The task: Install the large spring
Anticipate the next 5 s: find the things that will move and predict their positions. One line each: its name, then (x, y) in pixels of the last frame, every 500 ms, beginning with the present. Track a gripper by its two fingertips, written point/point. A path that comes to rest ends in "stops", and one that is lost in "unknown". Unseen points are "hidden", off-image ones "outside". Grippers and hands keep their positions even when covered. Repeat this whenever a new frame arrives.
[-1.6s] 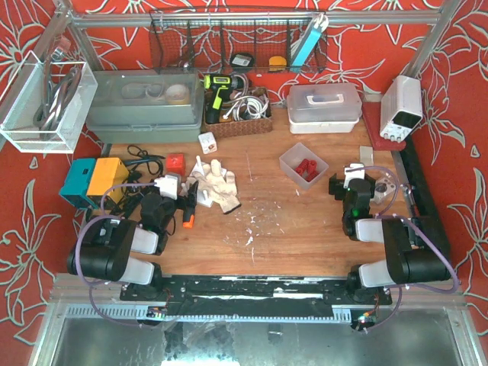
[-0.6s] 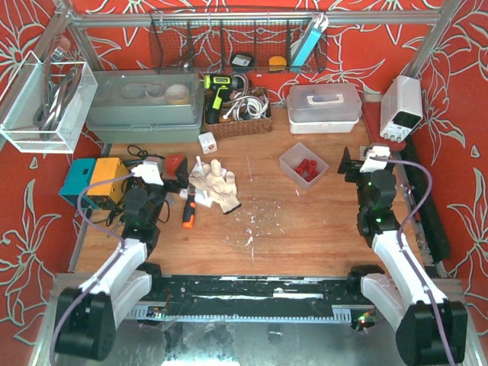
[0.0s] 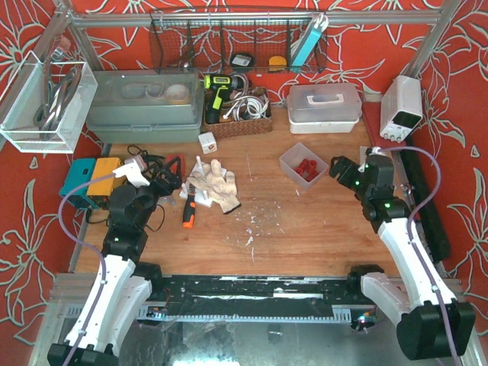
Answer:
beige work glove: (217, 187) (217, 187) (217, 187) (217, 187) (217, 187) (218, 185) (221, 178) (239, 155) (250, 142) (253, 145) (253, 146)
robot's left gripper: (158, 165)/(179, 158) (198, 179)/(213, 177) (210, 184)/(220, 184) (211, 175)/(222, 176) (211, 180)/(222, 182) (217, 179)/(219, 180) (222, 166)/(223, 166) (240, 147)/(241, 148) (253, 133)/(254, 133) (239, 136)/(257, 139) (217, 152)/(238, 154)
robot's right gripper: (332, 159)/(356, 172) (278, 191)/(303, 189) (280, 192)/(306, 187) (284, 188)/(310, 184) (285, 187)/(312, 183) (286, 186)/(313, 183) (287, 186)/(314, 183) (287, 186)/(316, 184) (286, 186)/(314, 182) stops

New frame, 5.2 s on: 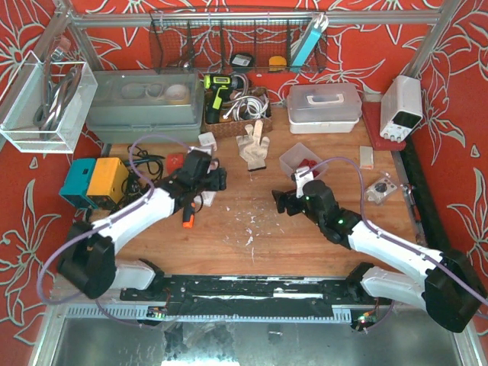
orange and black screwdriver: (190, 206) (190, 206) (190, 206) (191, 207) (191, 207) (191, 202) hidden hidden hidden hidden (162, 208)
robot's left gripper: (202, 173)/(225, 173) (182, 203)/(202, 199) (183, 210)/(200, 207) (185, 211)/(200, 209) (188, 211)/(199, 210) (194, 203)/(205, 203) (189, 186)/(201, 184) (163, 201)/(173, 195) (159, 216)/(168, 209) (154, 215)/(168, 203) (151, 189)/(173, 172)
robot's right gripper: (273, 192)/(298, 183) (260, 197)/(282, 185) (260, 197)/(282, 184) (262, 196)/(284, 183) (263, 195)/(285, 182) (263, 196)/(285, 183) (263, 196)/(285, 183) (264, 195)/(286, 183) (265, 196)/(288, 184) (266, 196)/(289, 184) (269, 196)/(293, 185)

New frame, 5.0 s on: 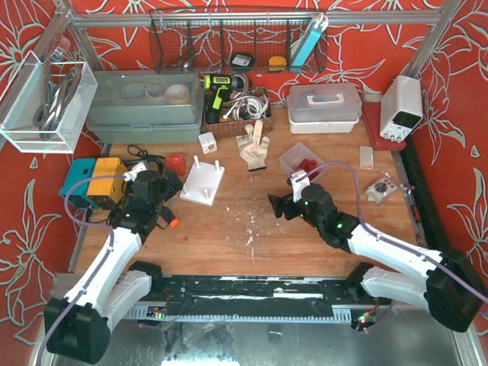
large red spring: (311, 165) hidden hidden hidden hidden hidden hidden hidden (295, 170) (271, 190) (261, 201)
robot's left gripper: (151, 188)/(174, 172) (205, 181)/(227, 181) (213, 191)/(234, 197) (212, 185)/(233, 193) (213, 184)/(233, 193) (212, 184)/(233, 193) (212, 183)/(232, 192) (208, 182)/(230, 190) (219, 184)/(235, 196) (238, 196)/(247, 214) (252, 199)/(257, 219)
robot's right gripper: (269, 196)/(294, 185) (283, 185)/(309, 180) (305, 170)/(318, 170) (305, 158)/(317, 161) (306, 159)/(318, 163) (306, 161)/(318, 166) (307, 161)/(315, 164) (307, 150)/(316, 150) (296, 163)/(304, 158) (267, 196)/(270, 187) (257, 210)/(258, 200)

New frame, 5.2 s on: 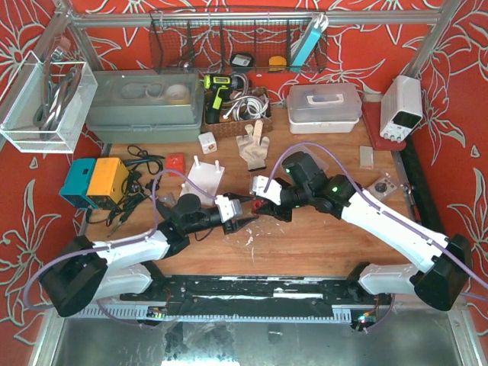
large red spring: (258, 204) (253, 205) (252, 204) (235, 182) (202, 186) (202, 187) (203, 186) (205, 188) (207, 191) (209, 194) (211, 199)
robot's left gripper: (253, 199)/(258, 218) (255, 207)/(257, 216) (254, 207)/(257, 215) (234, 181)/(241, 186) (201, 187)/(208, 188) (201, 188)/(208, 189) (201, 188)/(208, 189) (204, 187)/(212, 188) (201, 192)/(209, 192) (205, 195)/(213, 196) (202, 196)/(217, 197)
robot's right gripper: (255, 212)/(256, 202) (252, 213)/(252, 203) (248, 212)/(250, 197) (274, 177)/(302, 158) (295, 183)/(326, 172) (298, 180)/(330, 171) (297, 179)/(330, 171) (298, 180)/(330, 172) (301, 179)/(333, 171) (303, 179)/(336, 171) (304, 178)/(337, 171)

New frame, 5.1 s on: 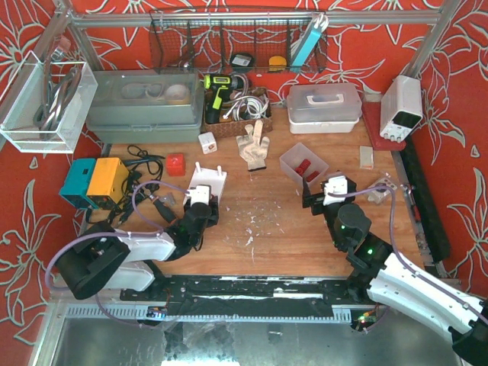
robot's left gripper: (201, 196)/(217, 197) (194, 173)/(223, 178) (207, 181)/(234, 189) (204, 189)/(230, 199) (205, 188)/(230, 199) (212, 191)/(236, 205) stops
robot's right gripper: (304, 179)/(337, 171) (302, 172)/(334, 168) (306, 165)/(331, 166) (302, 154)/(320, 162) (294, 159)/(309, 165) (293, 166)/(307, 173) (291, 169)/(303, 175) (296, 170)/(300, 172) (297, 164)/(303, 165) (294, 167)/(308, 168) (294, 176)/(308, 177)

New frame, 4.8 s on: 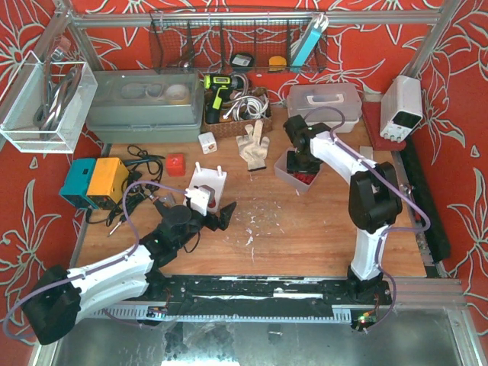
large red spring: (300, 175) (297, 176) (297, 175) hidden hidden (269, 194) (262, 203) hidden hidden (258, 206) (257, 209)
robot's left gripper: (211, 190)/(235, 203) (211, 190)/(235, 203) (210, 189)/(234, 202) (209, 188)/(231, 199) (238, 193)/(248, 209) (252, 196)/(261, 217) (265, 196)/(271, 215) (266, 202)/(269, 211) (264, 203)/(268, 212) (259, 204)/(263, 212) (259, 205)/(263, 214)
robot's right gripper: (293, 172)/(307, 173) (293, 181)/(303, 182) (293, 176)/(301, 178) (295, 164)/(304, 163) (280, 169)/(289, 165) (265, 191)/(273, 186) (257, 201)/(264, 196) (258, 205)/(265, 200) (256, 204)/(268, 196) (255, 200)/(267, 193) (248, 203)/(252, 200)

